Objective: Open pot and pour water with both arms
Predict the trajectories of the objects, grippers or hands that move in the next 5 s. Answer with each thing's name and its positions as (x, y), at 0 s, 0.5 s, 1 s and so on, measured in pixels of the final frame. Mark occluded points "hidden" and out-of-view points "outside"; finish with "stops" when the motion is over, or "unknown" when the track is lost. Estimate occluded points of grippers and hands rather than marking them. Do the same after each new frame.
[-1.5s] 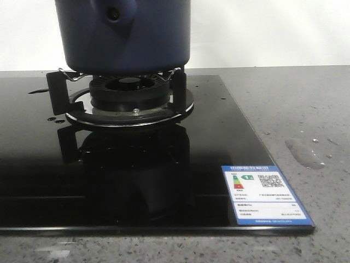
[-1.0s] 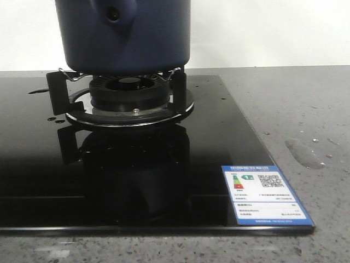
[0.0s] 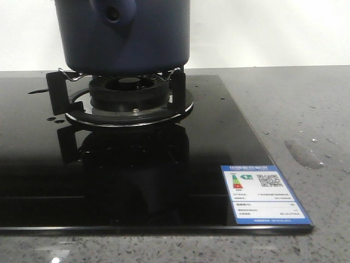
light blue bowl: hidden hidden hidden hidden (335, 80) (336, 90) (336, 95) stops

